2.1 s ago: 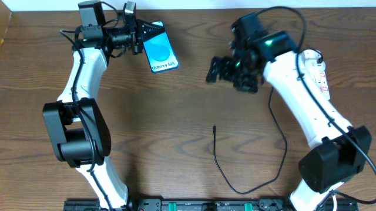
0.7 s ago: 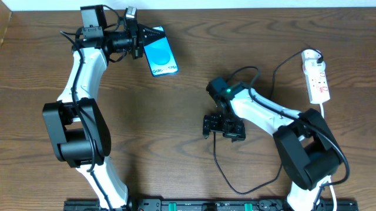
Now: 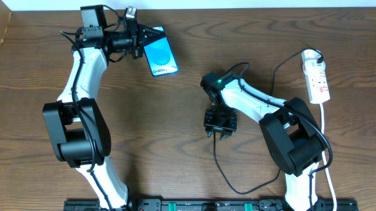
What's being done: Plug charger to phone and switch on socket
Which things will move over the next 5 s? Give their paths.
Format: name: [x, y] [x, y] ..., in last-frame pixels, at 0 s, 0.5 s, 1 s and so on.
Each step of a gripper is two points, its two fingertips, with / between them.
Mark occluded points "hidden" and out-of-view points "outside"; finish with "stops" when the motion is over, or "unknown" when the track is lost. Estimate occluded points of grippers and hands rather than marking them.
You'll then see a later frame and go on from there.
blue-screen smartphone: [159, 52] [159, 52] [159, 52] [159, 50] [158, 44] [161, 36] [168, 31] [172, 33] stops
black charging cable: [277, 125] [277, 125] [275, 122] [264, 108] [261, 106] [259, 105] [257, 104] stops
robot's left gripper: [164, 35]/[164, 34] [164, 35]/[164, 34] [164, 35]/[164, 34] [163, 32]/[164, 31] [163, 24]/[163, 24] [159, 15]/[160, 15] [173, 10]/[173, 10] [175, 13]/[175, 12] [175, 13]/[175, 13] [175, 14]/[175, 14] [178, 14]/[178, 14]
robot's right gripper: [210, 136]/[220, 138] [209, 133]/[215, 134] [207, 126]/[207, 126] [199, 81]/[199, 81] [192, 80]/[192, 80] [182, 78]/[182, 78] [181, 75]/[181, 75] stops

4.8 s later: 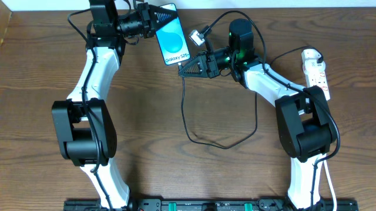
blue-screen smartphone: [172, 34] [173, 34] [172, 35] [171, 34] [172, 35] [174, 40] [169, 40] [166, 39] [168, 45] [176, 69] [197, 91]
black charging cable: [256, 104] [256, 104] [255, 104] [255, 104] [255, 104] [254, 104] [254, 103] [253, 103] [253, 104] [254, 110] [263, 117]
robot's left gripper: [176, 14]/[176, 14] [178, 14]/[178, 14] [179, 16]/[179, 15] [178, 15]/[178, 15] [177, 14]/[177, 14] [181, 20]/[181, 20] [175, 19]/[175, 19] [173, 19]/[173, 19] [172, 22]/[172, 22] [179, 60]/[179, 60] [202, 78]/[203, 78]
robot's right gripper: [180, 73]/[180, 73] [180, 73]/[180, 73] [179, 74]/[179, 74] [178, 72]/[178, 72] [178, 70]/[178, 70] [182, 58]/[181, 56] [200, 36]/[201, 41] [212, 52]/[221, 68] [250, 42]/[273, 55] [276, 26]/[304, 40] [276, 28]/[305, 42]

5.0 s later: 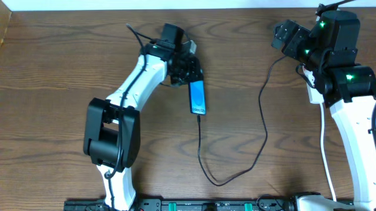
blue-screen smartphone: [197, 91] [213, 99] [214, 104] [216, 104] [221, 106] [224, 107] stops
black charging cable: [263, 117] [266, 119] [269, 120] stops
robot's left gripper: [202, 78]/[203, 78] [219, 84]/[220, 84] [219, 92]/[220, 92] [219, 93]/[220, 93] [217, 93]/[232, 88] [206, 94]/[225, 87] [145, 91]/[167, 86] [122, 69]/[149, 62] stops
robot's right gripper: [276, 28]/[305, 42] [276, 30]/[304, 44] [276, 31]/[304, 45] [274, 32]/[302, 46] [274, 32]/[302, 46] [274, 33]/[302, 46] [273, 35]/[301, 48] [273, 35]/[301, 48] [273, 37]/[303, 47] [334, 27]/[370, 39] [320, 47]/[346, 53]

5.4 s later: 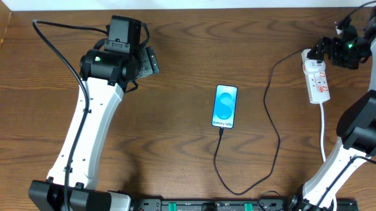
robot's right gripper: [309, 56]/[333, 63] [310, 58]/[335, 63] [300, 69]/[322, 75] [301, 66]/[323, 72] [299, 67]/[322, 73] [297, 70]/[319, 76] [297, 70]/[319, 76] [302, 54]/[329, 61] [311, 45]/[341, 52] stops

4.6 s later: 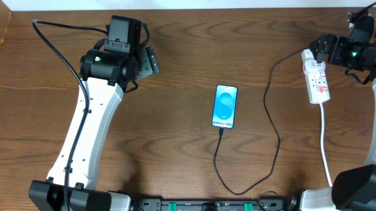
robot's left gripper: [121, 69]/[149, 62] [122, 71]/[150, 64] [120, 102]/[148, 95] [108, 117]/[133, 109] [94, 117]/[121, 109] [101, 120]/[129, 116] stops
robot's right gripper: [311, 46]/[341, 52] [311, 46]/[341, 52] [311, 46]/[341, 52] [311, 45]/[341, 52] [311, 46]/[341, 52] [312, 46]/[341, 52] [312, 46]/[341, 52] [312, 46]/[341, 52] [312, 46]/[341, 52] [312, 47]/[342, 53] [296, 40]/[330, 38]

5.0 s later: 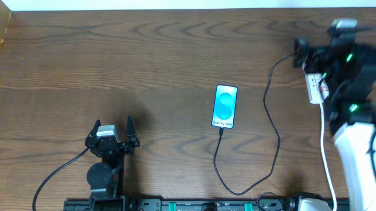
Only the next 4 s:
robot's right gripper: [296, 40]/[330, 38] [278, 100]/[309, 98] [281, 118]/[312, 118] [286, 117]/[320, 117] stops

